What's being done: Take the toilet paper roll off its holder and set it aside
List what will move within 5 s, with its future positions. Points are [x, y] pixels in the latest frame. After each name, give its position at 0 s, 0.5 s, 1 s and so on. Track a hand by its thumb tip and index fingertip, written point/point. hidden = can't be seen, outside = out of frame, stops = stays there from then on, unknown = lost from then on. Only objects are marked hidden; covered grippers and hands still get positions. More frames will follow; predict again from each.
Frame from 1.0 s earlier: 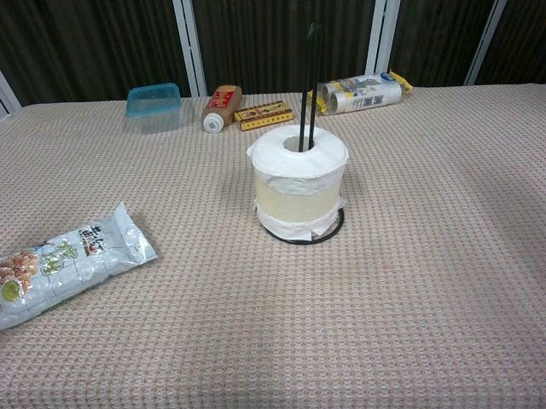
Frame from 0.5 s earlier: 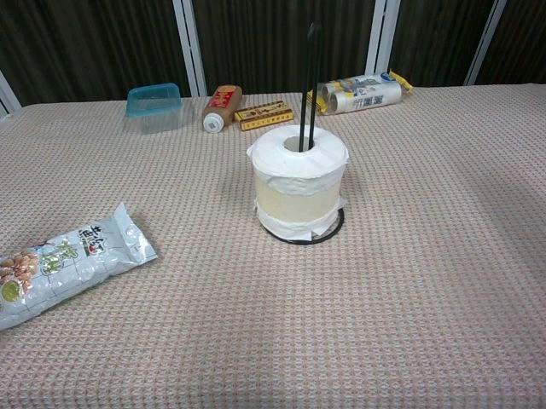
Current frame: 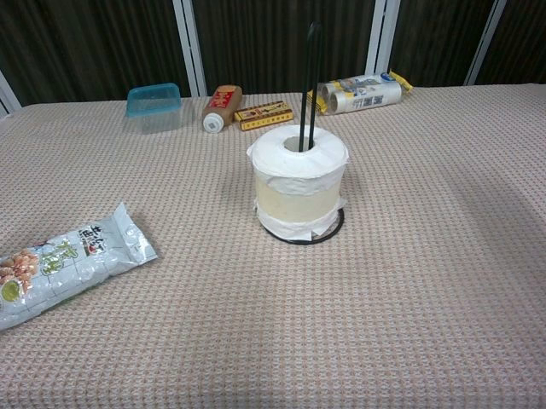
white toilet paper roll: [298, 181] [298, 181] [298, 181] [298, 181] [291, 183] [284, 183] [283, 130] [282, 61] hidden [510, 81] [506, 182]
black wire roll holder: [305, 162] [305, 162] [305, 162] [305, 162] [298, 162] [291, 163] [287, 161] stops
five-fingered robot hand: outside [501, 173]/[480, 84] [415, 184]/[402, 103] [348, 196]/[342, 121] [303, 205]/[309, 127] [282, 200]/[297, 129] [278, 141]/[296, 73] [278, 71]/[297, 0] outside [529, 93]/[542, 17] [525, 198]/[520, 120]

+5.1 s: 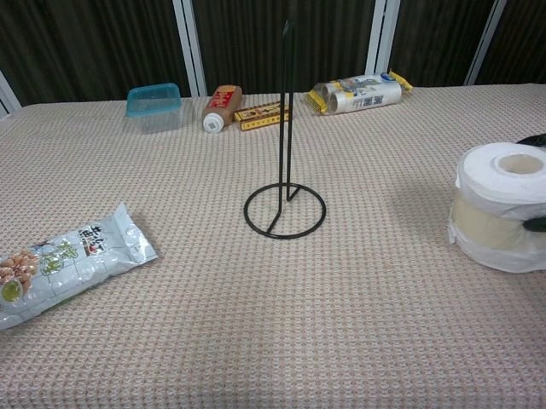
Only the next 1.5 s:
five-fingered robot hand: [524, 224]/[514, 146] [544, 222]/[520, 135] outside outside

